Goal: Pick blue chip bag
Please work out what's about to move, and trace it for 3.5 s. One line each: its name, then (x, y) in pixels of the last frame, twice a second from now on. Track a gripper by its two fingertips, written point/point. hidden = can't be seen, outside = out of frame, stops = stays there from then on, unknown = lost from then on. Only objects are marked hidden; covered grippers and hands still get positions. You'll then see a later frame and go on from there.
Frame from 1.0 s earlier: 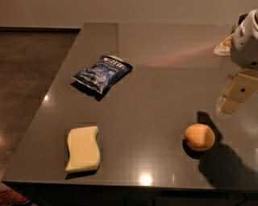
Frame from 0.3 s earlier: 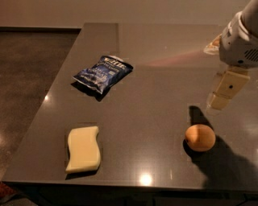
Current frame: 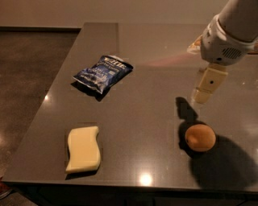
blue chip bag: (103, 74) (103, 74) (103, 74) (103, 74) (103, 74) (102, 73) (102, 72) (104, 62)
robot gripper: (197, 106)/(188, 50) (168, 97)/(159, 49) (144, 91)/(136, 50) (128, 91)/(121, 53) (118, 91)/(110, 56) (113, 84)/(108, 63) (109, 78)/(107, 70) (113, 66)/(111, 59)

